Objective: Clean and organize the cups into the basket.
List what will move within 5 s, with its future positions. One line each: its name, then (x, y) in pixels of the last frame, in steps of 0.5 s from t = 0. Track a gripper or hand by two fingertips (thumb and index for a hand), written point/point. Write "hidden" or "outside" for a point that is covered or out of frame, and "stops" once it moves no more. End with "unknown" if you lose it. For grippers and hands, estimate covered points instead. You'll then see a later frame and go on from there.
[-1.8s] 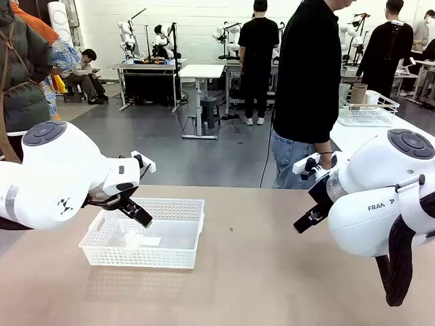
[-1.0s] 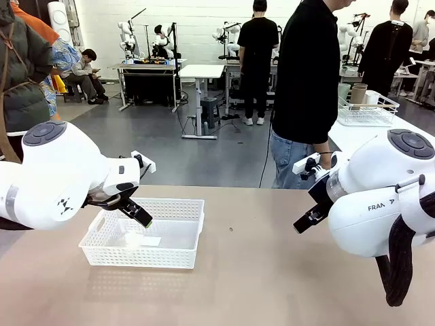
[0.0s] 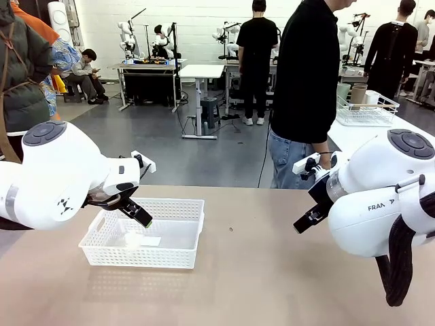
brown cup: (358, 96) hidden hidden hidden hidden (372, 74) hidden hidden hidden hidden hidden
blue cloth: hidden hidden hidden hidden hidden (400, 98) (374, 84) (370, 93) (370, 96) stops
hand on the left: outside outside outside (364, 81)/(371, 82) (364, 77)/(365, 73) (372, 67)/(373, 62) (366, 66)/(370, 64) (369, 62)/(379, 63) (363, 65)/(371, 66) (357, 68)/(364, 68) outside
hand on the right: (330, 171)/(326, 178) outside outside outside outside (396, 68)/(401, 76) (365, 65)/(370, 68) (367, 71)/(372, 75) (366, 70)/(372, 74) (366, 68)/(372, 73) (362, 69)/(369, 74)
robot's left gripper: (147, 224)/(126, 209) (140, 209)/(120, 192) (124, 184)/(105, 160) (123, 184)/(104, 160) (133, 184)/(116, 167) (90, 143)/(92, 153) (50, 134)/(46, 156) (7, 128)/outside outside outside outside
robot's right gripper: (320, 214)/(297, 229) (324, 207)/(301, 223) (365, 204)/(339, 227) (366, 207)/(339, 230) (358, 207)/(335, 222) (389, 199)/(391, 194) (429, 188)/outside outside outside outside outside

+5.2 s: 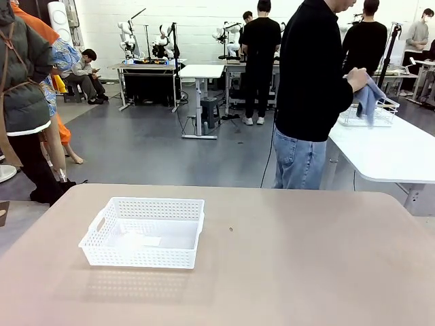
brown cup: hidden (347, 86) (348, 93) (358, 138) (338, 214) (333, 231) stops
blue cloth: (367, 96) (363, 105) (360, 112) (361, 119) (357, 125) (354, 126) (351, 117) (339, 112) (337, 111) (343, 112) (350, 111)
hand on the left: outside outside outside (360, 89)/(365, 90) (366, 101)/(364, 103) (366, 104)/(362, 107) (358, 92)/(360, 85) (348, 84)/(351, 81) (345, 82)/(349, 80) (350, 83)/(354, 82) (353, 84)/(358, 83)
hand on the right: (361, 69)/(367, 74) (368, 69)/(376, 78) (369, 77)/(378, 84) (374, 117)/(376, 127) (357, 187)/(342, 202) (351, 202)/(327, 211) (383, 120)/(387, 127) (354, 90)/(358, 96) (350, 83)/(354, 90) (358, 84)/(363, 90) (366, 85)/(371, 90)
robot's left gripper: outside outside outside outside outside outside outside outside (10, 149)/outside (66, 177)/(35, 176) (95, 195)/(64, 191)

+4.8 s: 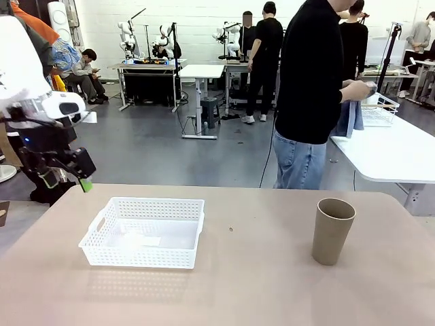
blue cloth: (350, 112) (349, 110) (348, 107) (355, 107) (364, 98) (362, 94) (363, 95) (363, 94) (362, 93) stops
hand on the left: (355, 84)/(360, 83) (351, 84)/(356, 84) (348, 85)/(353, 86) (356, 80)/(354, 75) (354, 74)/(357, 71) outside outside outside outside outside outside
hand on the right: (367, 85)/(372, 90) (364, 84)/(368, 91) (361, 84)/(363, 91) (366, 82)/(366, 89) (362, 66)/(368, 76) (361, 67)/(371, 71) (367, 73)/(376, 76) (369, 76)/(376, 79) (368, 78)/(375, 81) stops
robot's left gripper: (84, 189)/(53, 185) (100, 200)/(70, 195) (98, 198)/(67, 193) (121, 221)/(94, 212) (121, 219)/(95, 209) (113, 212)/(85, 203) (100, 209)/(68, 201) (95, 224)/(62, 223) (100, 235)/(66, 236) (100, 235)/(66, 236) (101, 239)/(67, 240)
robot's right gripper: outside outside outside (418, 256)/(433, 286) (374, 245)/(384, 268) (368, 234)/(379, 256) (364, 228)/(374, 248) (361, 228)/(371, 249) (354, 227)/(365, 247) (355, 227)/(366, 247) (346, 222)/(356, 244)

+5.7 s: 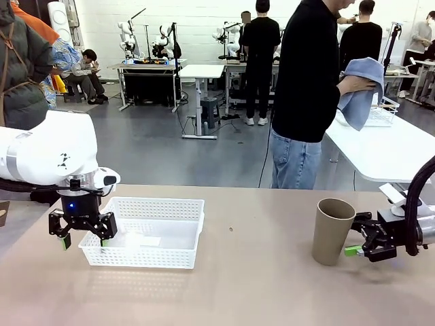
white plastic basket: (145, 233) (144, 234) (144, 235) (144, 235) (144, 235) (145, 234) (147, 234) (179, 228) (215, 226) (228, 227) (236, 227)
brown cup: (333, 231) (333, 231) (326, 228) (326, 227) (325, 227) (328, 226) (331, 225) (366, 196) (383, 185) (377, 179) (366, 174)
hand on the right: (369, 79)/(377, 84) (370, 81)/(377, 86) (368, 79)/(376, 83) (368, 80)/(376, 83) (368, 80)/(376, 84) (368, 80)/(375, 84) (367, 81)/(375, 84) (368, 82)/(376, 86) (367, 82)/(374, 86) (365, 80)/(371, 85) (362, 78)/(368, 84)
robot's left gripper: (102, 251)/(69, 248) (102, 257)/(69, 252) (101, 258)/(68, 253) (103, 256)/(75, 254) (95, 258)/(89, 258) (94, 258)/(88, 258) (92, 258)/(90, 258) (122, 248)/(120, 248) (163, 242)/(161, 242) (185, 245)/(183, 245) (186, 243)/(184, 242)
robot's right gripper: (335, 230)/(346, 252) (327, 229)/(337, 251) (318, 225)/(327, 245) (313, 228)/(319, 241) (313, 227)/(320, 241) (314, 231)/(317, 237) (317, 229)/(321, 237) (351, 197)/(358, 214) (376, 178)/(382, 196) (370, 184)/(377, 202) (361, 179)/(368, 200)

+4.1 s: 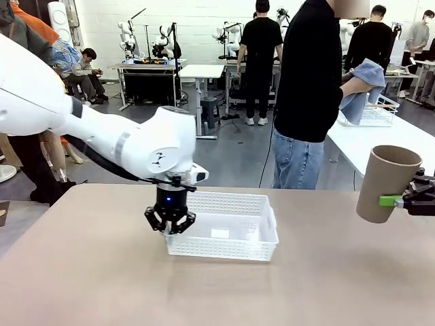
white plastic basket: (222, 226) (230, 227) (237, 228) stops
brown cup: (386, 183) (375, 178) (364, 173) (328, 164) (317, 214) (292, 215) (288, 215) (282, 213) (260, 207) (256, 209) (253, 211)
blue cloth: (362, 90) (361, 94) (361, 97) (360, 92) hidden (358, 86) (356, 88) (356, 86) (353, 87) stops
hand on the right: (367, 81)/(374, 86) (364, 79)/(370, 85) (361, 77)/(367, 84) (361, 79)/(367, 86) outside outside outside outside (352, 80)/(359, 86) stops
robot's left gripper: (170, 243)/(168, 242) (185, 244)/(183, 243) stops
robot's right gripper: (372, 182)/(379, 200) (370, 183)/(377, 201) (355, 172)/(360, 194) (328, 160)/(324, 182) (321, 211)/(324, 234) (290, 212)/(298, 232) (289, 212)/(297, 231) (284, 210)/(292, 229) (260, 206)/(266, 226) (261, 212)/(265, 231) (256, 207)/(258, 227)

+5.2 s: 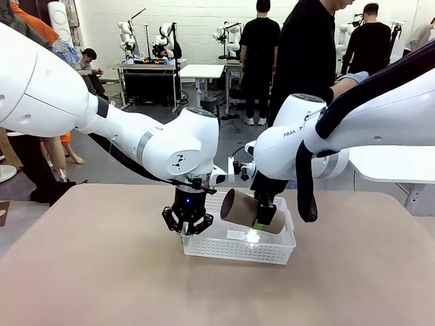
brown cup: (251, 212) (255, 224) (257, 232) stops
green cup: hidden hidden hidden hidden hidden (351, 97) (358, 96) (363, 141) (358, 201) (356, 228) (357, 228)
blue cloth: (353, 86) (351, 88) (352, 89) hidden hidden (368, 105) (375, 106) (369, 108) (364, 111) (361, 112) (359, 104)
hand on the left: outside outside outside outside outside outside outside (366, 99)/(362, 99) (365, 101)/(360, 101) (363, 100)/(358, 100) (358, 89)/(358, 88)
hand on the right: (352, 79)/(359, 85) outside outside outside outside (372, 83)/(377, 92) (376, 85)/(382, 92) (380, 134)/(374, 146) (370, 175)/(362, 191) (376, 178)/(381, 182) (371, 116)/(378, 123)
robot's right gripper: (254, 208)/(256, 228) (257, 222)/(259, 240) (259, 219)/(261, 240) (262, 212)/(265, 234) (314, 176)/(312, 204) (336, 185)/(335, 213) (334, 179)/(334, 207) (412, 164)/(427, 196) outside outside outside

